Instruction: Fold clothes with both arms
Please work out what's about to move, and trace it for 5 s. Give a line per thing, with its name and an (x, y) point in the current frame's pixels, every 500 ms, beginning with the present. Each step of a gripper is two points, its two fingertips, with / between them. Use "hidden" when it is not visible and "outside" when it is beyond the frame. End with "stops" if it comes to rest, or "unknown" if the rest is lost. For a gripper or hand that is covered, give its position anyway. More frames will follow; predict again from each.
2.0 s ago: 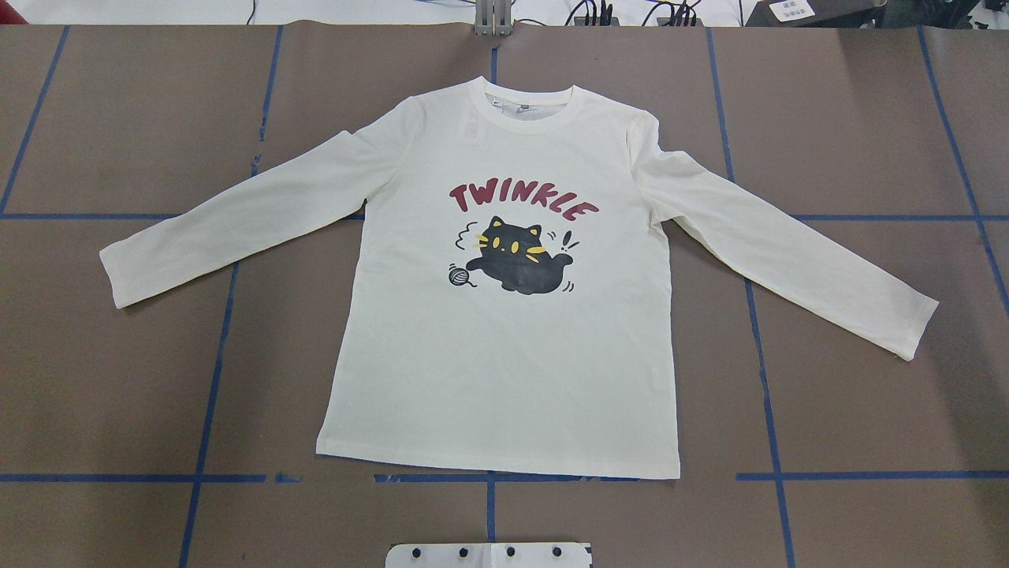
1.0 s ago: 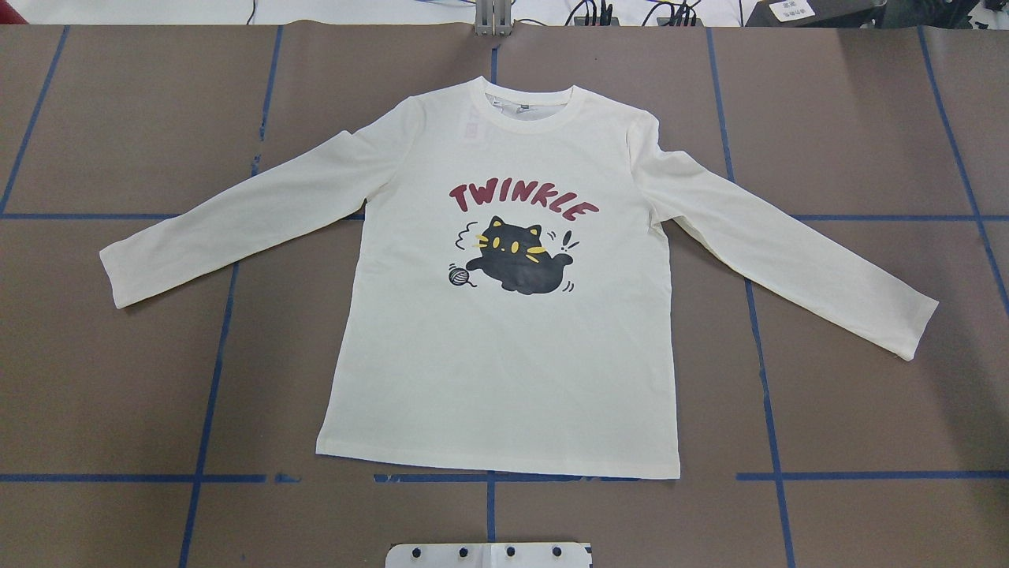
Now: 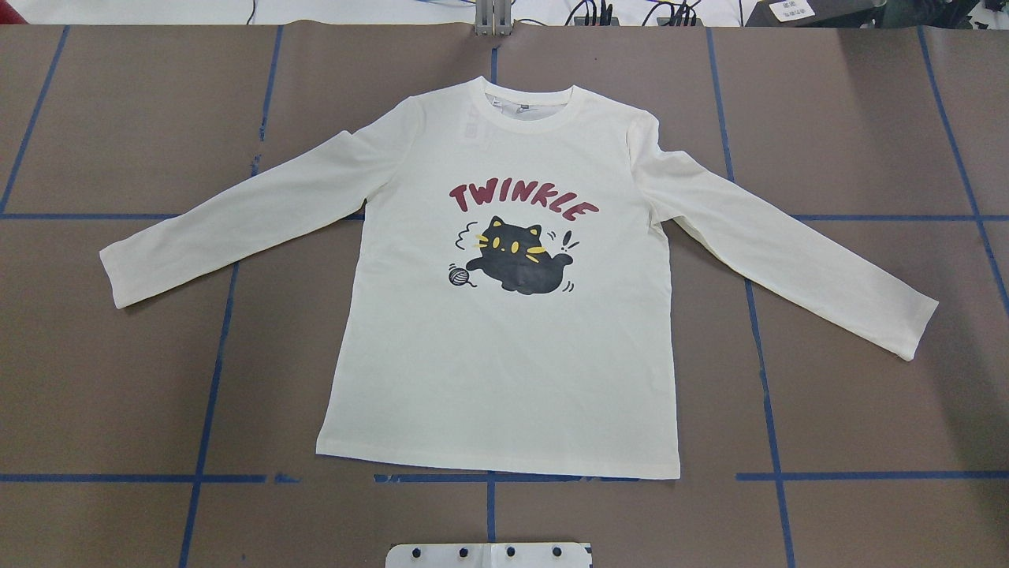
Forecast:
white long-sleeve cat shirt: (514, 276) (514, 276) (514, 276) (514, 276) (514, 276) (514, 276) (514, 276) (513, 276) (506, 276) (492, 275) (478, 275)
robot's right gripper: outside (980, 244)/outside (944, 274)/(991, 275) (928, 292)/(966, 293) (917, 293)/(950, 294) (914, 298)/(944, 299) (921, 298)/(929, 298) (910, 286)/(910, 286) (851, 228)/(852, 228) (747, 128)/(748, 128) (596, 30)/(597, 30)

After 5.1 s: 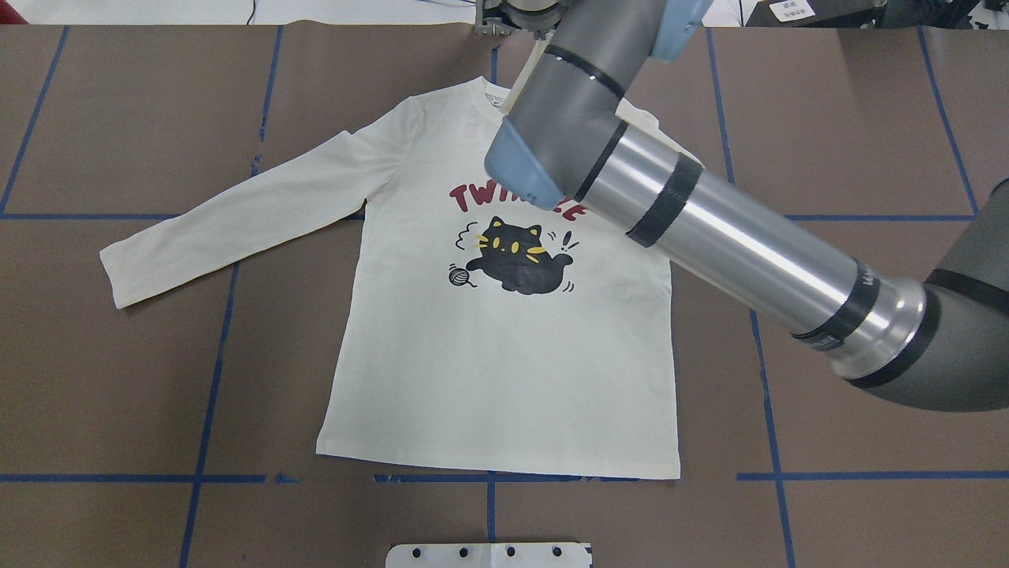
robot's left gripper: outside outside outside outside outside outside outside/(8, 209) (13, 226)/(62, 259) (64, 257)/(106, 285) (88, 261)/(127, 288) (105, 274)/(141, 301)
robot's right gripper: (544, 34)/(545, 34) (418, 99)/(419, 99) (380, 127)/(381, 127) (343, 110)/(392, 108) (397, 25)/(466, 22) outside (846, 38)/(912, 18) (951, 124)/outside (959, 132)/outside stops

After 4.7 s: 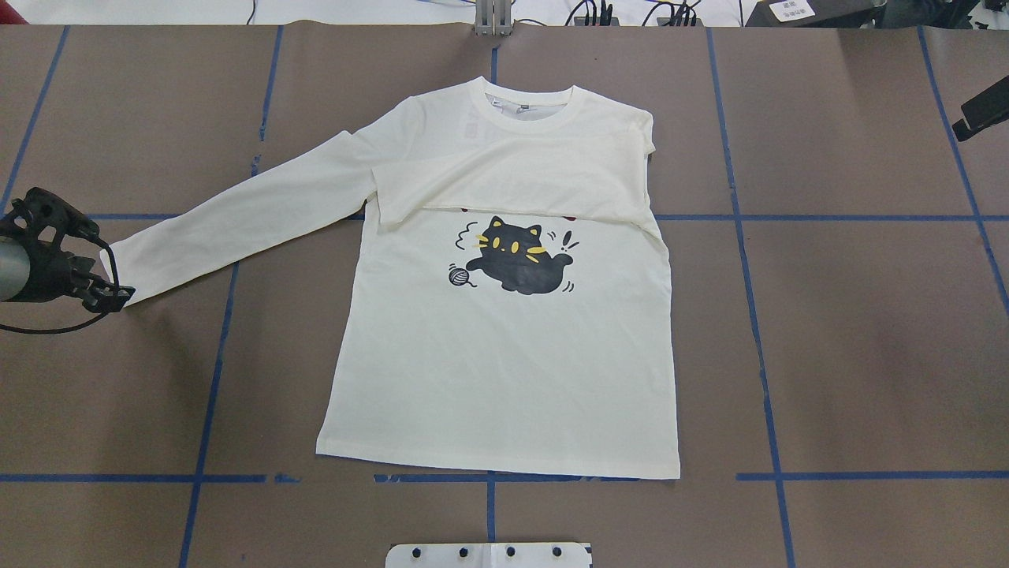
white long-sleeve cat shirt: (468, 281) (468, 281) (468, 281) (471, 281) (478, 281) (489, 280) (500, 282) (506, 286) stops
robot's left gripper: (94, 265)/(132, 292) (109, 279)/(143, 306) (116, 287)/(140, 306) (130, 292)/(132, 293) (161, 221)/(163, 222) (267, 109)/(269, 110) (440, 63)/(442, 63) (563, 135)/(565, 135) (601, 163)/(608, 164) (595, 157)/(644, 162) (544, 143)/(607, 150)
robot's right gripper: (960, 133)/outside (962, 136)/outside (961, 135)/outside (961, 135)/outside (961, 136)/outside (961, 135)/outside (961, 134)/outside (961, 135)/outside (960, 133)/outside (956, 132)/outside (892, 140)/(959, 128)

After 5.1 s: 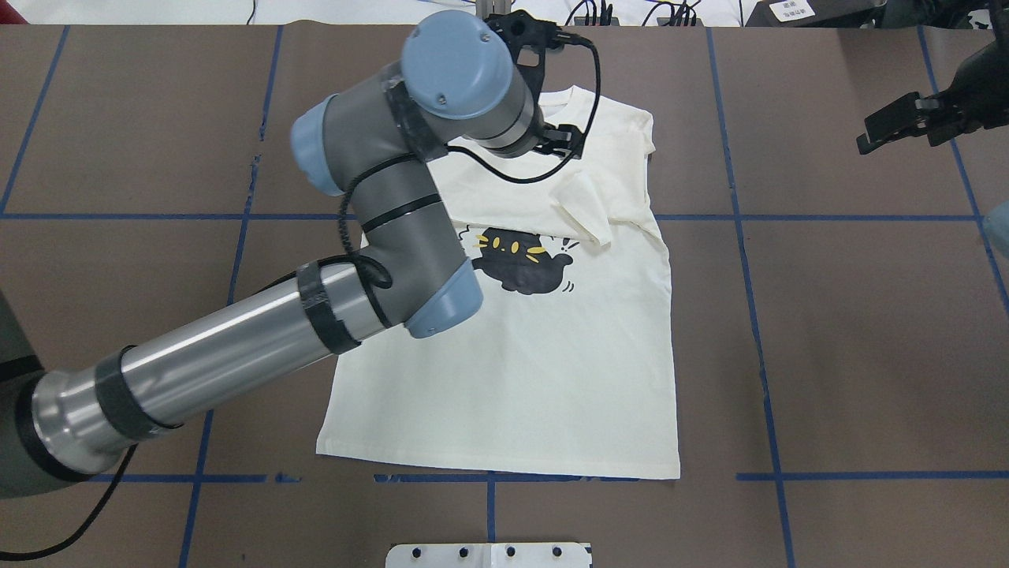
robot's left gripper: (510, 139)/(572, 151) (393, 163)/(450, 187) (317, 198)/(374, 223) (273, 259)/(323, 266) (296, 349)/(342, 346) (312, 417)/(346, 416) (313, 440)/(345, 438) (315, 441)/(341, 440) (318, 444)/(339, 443) (322, 445)/(334, 444) (330, 443)/(330, 443)
robot's right gripper: (862, 147)/(927, 139) (791, 217)/(859, 223) (769, 297)/(835, 318) (718, 369)/(779, 393) (714, 394)/(767, 414) (710, 405)/(765, 429) stops

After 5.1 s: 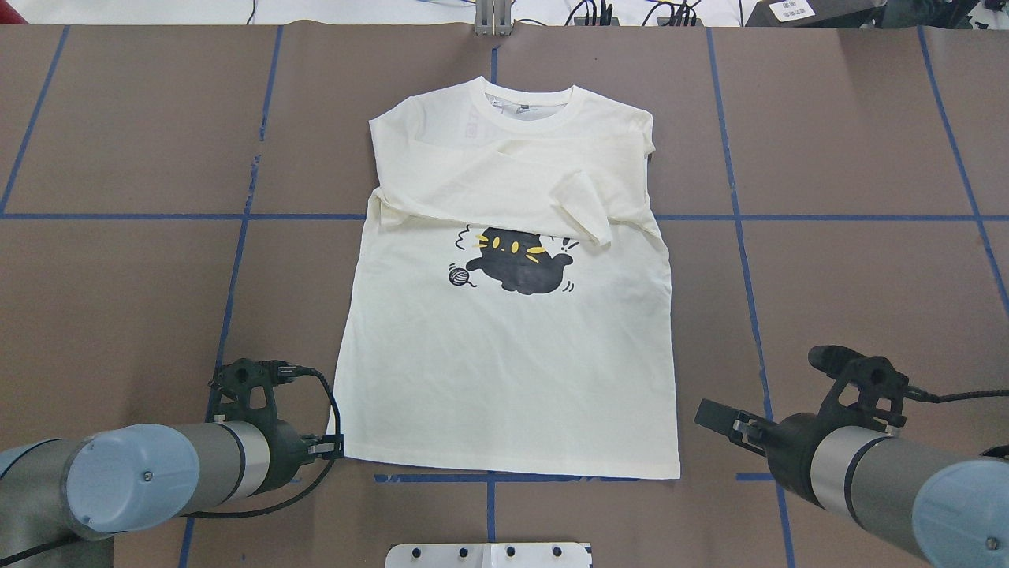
white long-sleeve cat shirt: (506, 287) (506, 287) (506, 287) (506, 287) (506, 287) (504, 297) (499, 321) (494, 345) (491, 357) (493, 345) (492, 291)
robot's left gripper: (331, 443)/(332, 442) (332, 431)/(333, 431) (330, 424)/(331, 424) (330, 424)/(331, 423) (330, 423)/(331, 423) (331, 424)/(331, 424) (328, 425)/(329, 424) (289, 451)/(290, 451) (244, 478)/(245, 478) (281, 391)/(282, 391) (294, 262)/(295, 262)
robot's right gripper: (701, 411)/(764, 439) (683, 451)/(734, 477) (664, 457)/(705, 477) (657, 456)/(692, 472) (659, 457)/(685, 469) (667, 461)/(678, 466) (667, 465)/(668, 465) (692, 484)/(693, 484) (718, 479)/(720, 480) (708, 399)/(710, 399) (675, 298)/(677, 299)

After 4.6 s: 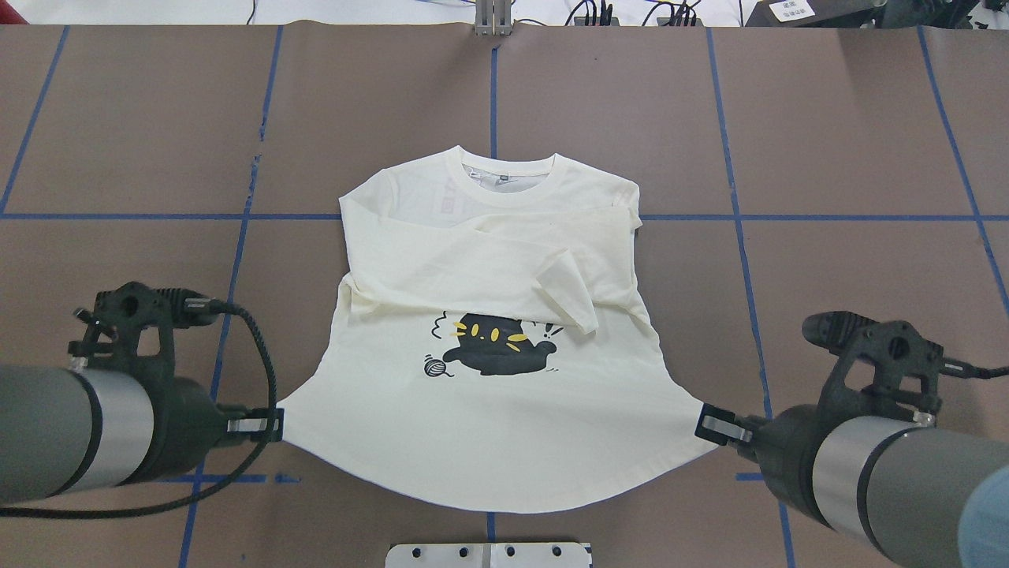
white long-sleeve cat shirt: (494, 342) (492, 283) (491, 265) (491, 257) stops
robot's left gripper: (285, 371)/(286, 371) (299, 250)/(300, 250) (327, 190)/(328, 190) (322, 164)/(323, 164) (334, 161)/(335, 161) (329, 164)/(350, 166) (305, 229)/(361, 238) (322, 307)/(358, 307) (324, 316)/(352, 316) (331, 321)/(352, 320) (348, 332)/(349, 332)
robot's right gripper: (702, 384)/(703, 384) (670, 287)/(671, 287) (645, 203)/(646, 203) (649, 166)/(650, 166) (652, 167)/(653, 168) (631, 163)/(659, 171) (612, 164)/(670, 179) stops

